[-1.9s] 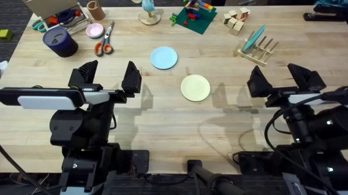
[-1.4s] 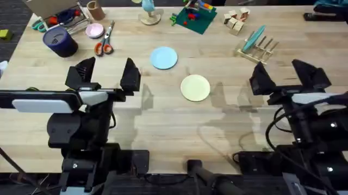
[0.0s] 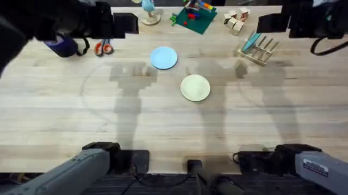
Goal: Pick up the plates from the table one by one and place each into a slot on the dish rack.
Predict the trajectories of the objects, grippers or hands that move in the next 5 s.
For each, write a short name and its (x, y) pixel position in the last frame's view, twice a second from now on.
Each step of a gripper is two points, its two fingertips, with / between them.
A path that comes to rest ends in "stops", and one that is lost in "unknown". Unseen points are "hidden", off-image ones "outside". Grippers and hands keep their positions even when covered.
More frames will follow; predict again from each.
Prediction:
robot's left gripper: (97, 28)/(128, 27) (104, 28)/(125, 27) (129, 31)/(129, 31) (146, 38)/(146, 38) (151, 48)/(151, 48) (158, 55)/(158, 55) (160, 57)/(160, 57) stops
robot's right gripper: (263, 28)/(295, 27) (263, 28)/(295, 27) (263, 28)/(295, 27) (263, 28)/(295, 27) (263, 28)/(295, 27) (263, 28)/(295, 27) (263, 28)/(295, 27) (263, 28)/(295, 27) (261, 26)/(291, 30) (237, 32)/(259, 38) (231, 30)/(253, 35)

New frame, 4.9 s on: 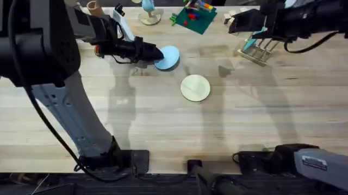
light blue plate: (166, 57) (167, 57) (167, 57) (167, 57) (166, 57) (167, 56) (175, 54) (202, 54) (230, 56) (249, 45) (266, 33)
robot's left gripper: (162, 55)/(162, 55) (162, 55)/(162, 55) (162, 55)/(162, 55) (162, 55)/(162, 55) (162, 55)/(162, 55) (162, 55)/(162, 55) (154, 51)/(154, 51) (146, 44)/(146, 44) (143, 45)/(143, 46) (126, 41)/(156, 49) (126, 41)/(155, 49)
robot's right gripper: (232, 30)/(254, 36) (217, 33)/(238, 36) (187, 38)/(206, 40) (172, 44)/(189, 49) (166, 52)/(176, 56) (171, 54)/(171, 54) (179, 49)/(179, 49) (210, 52)/(210, 52) (241, 46)/(241, 47) (253, 43)/(253, 43) (290, 16)/(290, 16)

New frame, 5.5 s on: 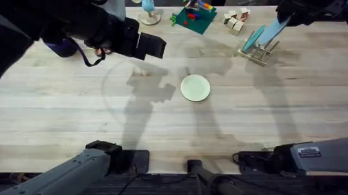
light blue plate: (275, 30) (277, 30) (279, 30) (275, 32) (269, 35) (266, 37) (266, 37) (266, 37) (264, 39) (262, 41) (260, 42)
robot's right gripper: (286, 21)/(286, 21) (293, 18)/(294, 18) (294, 22)/(294, 22) (285, 25)/(285, 25) (279, 28)/(279, 29) (274, 31)/(274, 31) (274, 31)/(274, 31) (273, 32)/(273, 32) (273, 33)/(273, 33) stops

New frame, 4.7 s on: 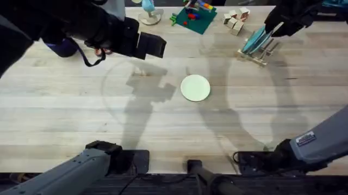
robot's left gripper: (126, 42)/(156, 49) (126, 42)/(155, 49) (125, 43)/(155, 51) (125, 43)/(155, 51) (125, 47)/(155, 54) (137, 51)/(149, 54) (170, 55)/(170, 55) (181, 71)/(181, 71) (183, 81)/(183, 81) (186, 85)/(186, 85) (188, 85)/(188, 85)
robot's right gripper: (271, 32)/(274, 34) (270, 31)/(276, 35) (269, 30)/(279, 35) (277, 22)/(304, 30) (262, 37)/(299, 37) (240, 68)/(269, 70) stops

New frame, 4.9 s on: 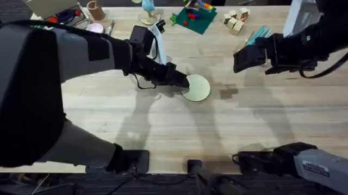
pale yellow plate: (195, 88) (197, 89) (198, 89) (198, 89) (198, 89) (198, 89) (198, 89) (197, 88) (196, 88) (209, 87) (233, 65)
robot's left gripper: (188, 85)/(188, 85) (189, 86)/(189, 86) (189, 87)/(189, 87) (189, 87)/(189, 87) (189, 87)/(189, 87) (189, 87)/(189, 87) (189, 87)/(189, 87) (189, 87)/(189, 87) (189, 87)/(189, 87) (183, 83)/(183, 83) (169, 66)/(169, 66)
robot's right gripper: (238, 70)/(267, 71) (238, 70)/(267, 72) (238, 71)/(267, 72) (228, 74)/(253, 77) (212, 81)/(232, 87) (201, 83)/(218, 89) (195, 83)/(210, 90) (204, 87)/(204, 87) (204, 87)/(204, 87) (215, 87)/(215, 87) (240, 63)/(241, 63)

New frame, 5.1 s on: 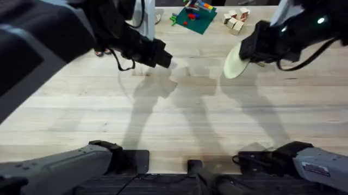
pale yellow plate: (238, 60) (269, 44) (283, 33) (283, 21) (281, 26) (284, 32) (282, 34) (279, 37) (276, 39) (272, 41) (269, 43)
robot's left gripper: (167, 63)/(167, 63) (155, 40)/(175, 51) (153, 39)/(176, 53) stops
robot's right gripper: (246, 58)/(246, 58) (281, 39)/(281, 39) (304, 29)/(304, 29) (291, 9)/(291, 9) (290, 15)/(290, 15) (301, 22)/(301, 22) (307, 25)/(307, 25) (295, 29)/(295, 29) (286, 33)/(286, 33) (281, 35)/(281, 35) (279, 36)/(280, 37)

